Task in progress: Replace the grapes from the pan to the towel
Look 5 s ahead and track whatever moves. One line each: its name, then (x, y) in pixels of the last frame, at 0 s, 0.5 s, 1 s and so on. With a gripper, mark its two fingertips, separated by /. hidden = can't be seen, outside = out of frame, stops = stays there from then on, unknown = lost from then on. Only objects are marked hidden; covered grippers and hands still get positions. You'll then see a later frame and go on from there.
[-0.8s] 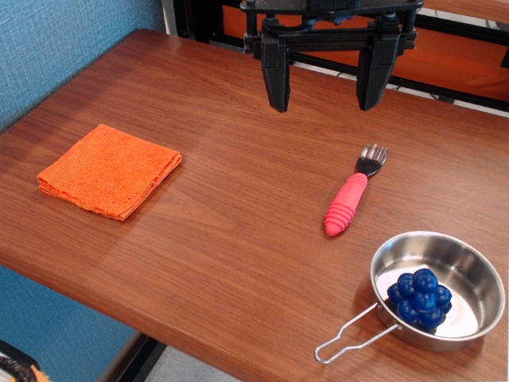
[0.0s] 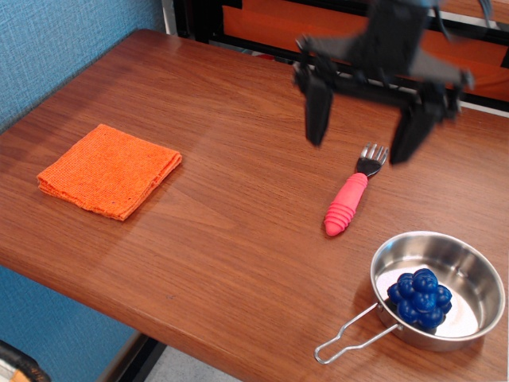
blue toy grapes: (420, 298) (420, 298) (420, 298) (420, 298) (423, 301) (426, 304) (426, 292) (432, 243) (344, 193) (226, 156) (132, 149)
black robot gripper: (315, 144)/(395, 163) (355, 224)/(433, 257) (387, 265)/(460, 306) (398, 276)/(467, 318) (393, 286)/(460, 328) (387, 298)/(452, 340) (388, 286)/(453, 327) (392, 241)/(459, 276) (308, 198)/(374, 220) (191, 168)/(257, 174) (101, 166)/(163, 161)

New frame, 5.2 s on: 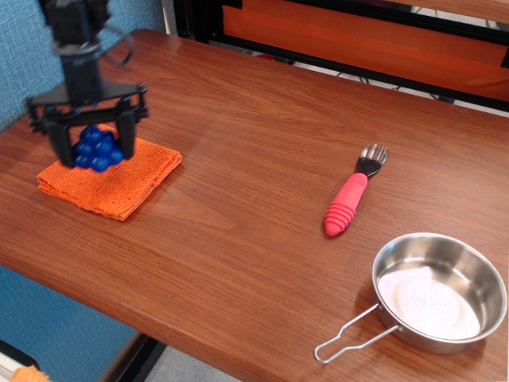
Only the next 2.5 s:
blue toy grapes: (98, 148) (92, 163) (99, 162) stops
black robot gripper: (68, 167)/(128, 158) (65, 181)/(122, 169) (71, 179)/(129, 165) (97, 143)/(159, 134) (161, 155)/(227, 159) (215, 151)/(282, 162)

